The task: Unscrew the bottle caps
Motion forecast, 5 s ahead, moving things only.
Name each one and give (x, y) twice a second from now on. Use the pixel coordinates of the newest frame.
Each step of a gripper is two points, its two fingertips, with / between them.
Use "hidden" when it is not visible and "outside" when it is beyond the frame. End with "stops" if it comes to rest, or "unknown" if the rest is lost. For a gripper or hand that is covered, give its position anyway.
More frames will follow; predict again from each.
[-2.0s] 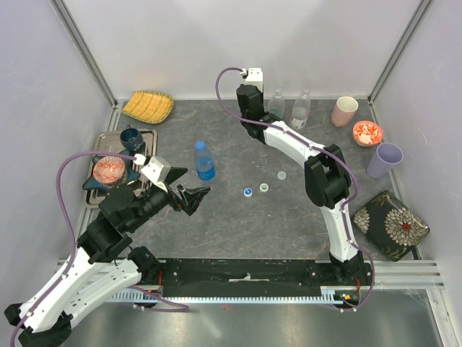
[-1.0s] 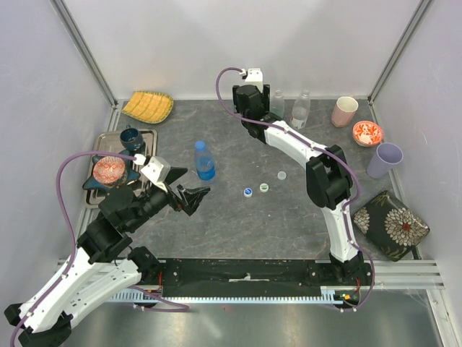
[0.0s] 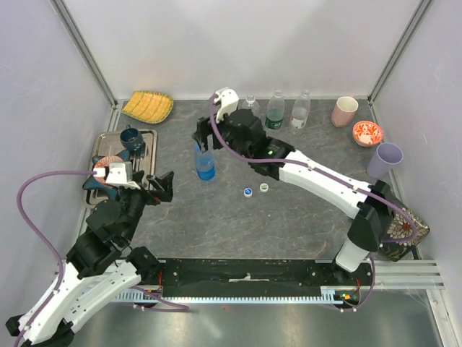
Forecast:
blue-labelled water bottle: (205, 163) (205, 163) (203, 165) (220, 172) (234, 182) (228, 188) (220, 188) (220, 185) (224, 178) (222, 172) (222, 172)
plain blue bottle cap: (200, 145) hidden hidden hidden (257, 155) (251, 156) (243, 154) (242, 150) (243, 146) (240, 141) (239, 139)
robot's left gripper: (145, 170)/(172, 171) (136, 180)/(163, 178) (137, 181)/(164, 179) (158, 167)/(184, 170) (223, 145)/(234, 163) (239, 165)/(239, 186) (238, 173)/(238, 193) (238, 177)/(238, 192) (237, 164)/(245, 179) (229, 155)/(242, 168) (227, 154)/(241, 167)
robot's right gripper: (196, 133)/(217, 123) (189, 153)/(207, 143) (198, 147)/(205, 144) (227, 145)/(235, 141) (249, 157)/(256, 152) (243, 162)/(248, 156) (235, 159)/(239, 154) (233, 159)/(238, 153) (239, 130)/(257, 123) (234, 130)/(249, 127) (234, 130)/(245, 129)

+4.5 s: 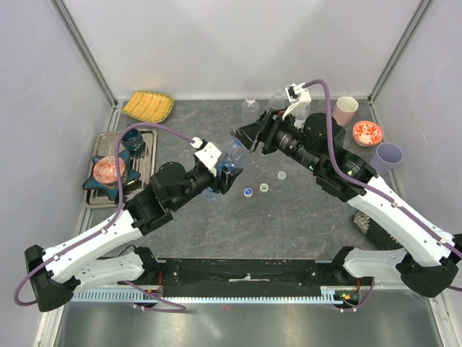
blue-labelled water bottle: (222, 172) (222, 172) (221, 173) (221, 173) (220, 177) (225, 194) (223, 201) (226, 199) (228, 190) (229, 176) (226, 168)
plain blue bottle cap: (240, 140) (238, 139) (238, 140) (238, 141) (239, 146) (246, 165) (245, 176) (249, 171) (248, 159) (246, 145) (241, 136)
robot's left gripper: (228, 155)/(242, 168) (227, 154)/(241, 167) (227, 154)/(241, 167) (226, 154)/(240, 167) (232, 162)/(241, 179) (246, 194)/(236, 210) (243, 203)/(232, 217) (246, 195)/(239, 210) (246, 185)/(243, 201) (239, 156)/(250, 170) (228, 149)/(243, 160)
robot's right gripper: (233, 130)/(248, 128) (234, 131)/(245, 129) (233, 132)/(245, 131) (234, 134)/(239, 133) (233, 145)/(237, 141) (241, 177)/(239, 167) (239, 186)/(237, 176) (237, 188)/(234, 167) (234, 148)/(245, 126) (236, 122)/(257, 117) (229, 123)/(250, 120)

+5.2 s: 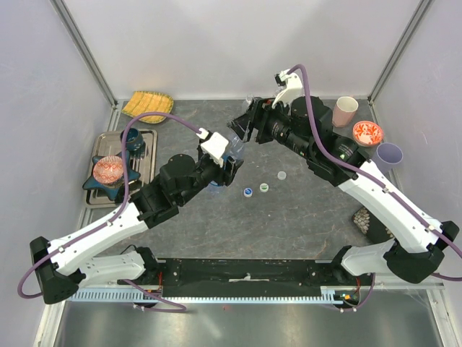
blue-labelled water bottle: (224, 164) (224, 164) (224, 167) (225, 184) (226, 203) (213, 197) (184, 191) (181, 194) (182, 195) (184, 195) (191, 194)
plain blue bottle cap: (239, 132) (239, 132) (240, 136) (245, 156) (259, 169) (270, 153) hidden hidden hidden (226, 179) (226, 179)
robot's left gripper: (228, 149)/(243, 160) (227, 149)/(242, 160) (226, 151)/(241, 162) (245, 176)/(247, 194) (246, 205)/(236, 222) (234, 187)/(234, 204) (194, 177)/(204, 191) (187, 180)/(198, 193) (190, 182)/(201, 194) stops
robot's right gripper: (230, 122)/(248, 120) (231, 125)/(245, 123) (233, 128)/(239, 127) (238, 156)/(240, 148) (248, 188)/(246, 177) (265, 130)/(272, 125) (237, 173)/(243, 171) (228, 181)/(234, 179) (226, 178)/(232, 176) (222, 182)/(235, 177) (223, 135)/(245, 133)

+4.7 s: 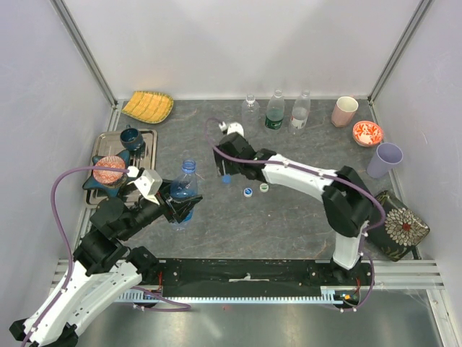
blue-labelled water bottle: (184, 195) (198, 194) (215, 196) (217, 193) (217, 188) (216, 188) (215, 146) (223, 128) (223, 123) stops
robot's left gripper: (191, 182)/(202, 194) (205, 181)/(214, 194) (229, 187)/(233, 202) (231, 184)/(235, 198) (229, 177)/(235, 191) (222, 170)/(234, 190) (188, 165)/(209, 179) (176, 183)/(195, 200) (177, 187)/(195, 204) stops
robot's right gripper: (221, 168)/(239, 164) (233, 130)/(254, 126) (234, 143)/(255, 131) (222, 153)/(240, 139) (222, 164)/(232, 153) (223, 162)/(227, 157) (225, 124)/(233, 121) (223, 106)/(231, 105) (220, 101)/(228, 100) (220, 106)/(228, 105) (217, 109)/(232, 106)

